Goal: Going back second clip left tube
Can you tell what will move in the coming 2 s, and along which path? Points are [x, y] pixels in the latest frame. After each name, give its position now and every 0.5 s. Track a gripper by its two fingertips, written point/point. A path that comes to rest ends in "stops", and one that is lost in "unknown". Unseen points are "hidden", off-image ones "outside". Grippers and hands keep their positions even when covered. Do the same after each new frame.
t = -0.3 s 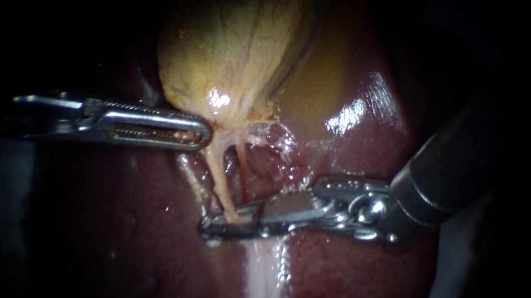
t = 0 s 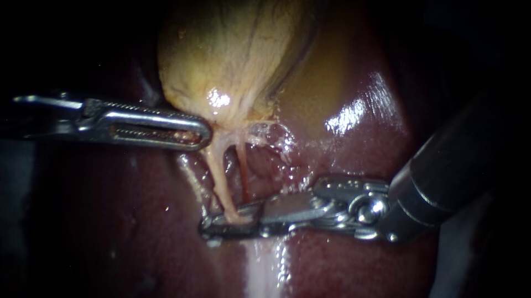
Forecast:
right gripper: [202, 222]/[202, 234] [226, 186]/[207, 230] [237, 184]/[225, 226] [280, 165]/[276, 214] [306, 153]/[306, 207]

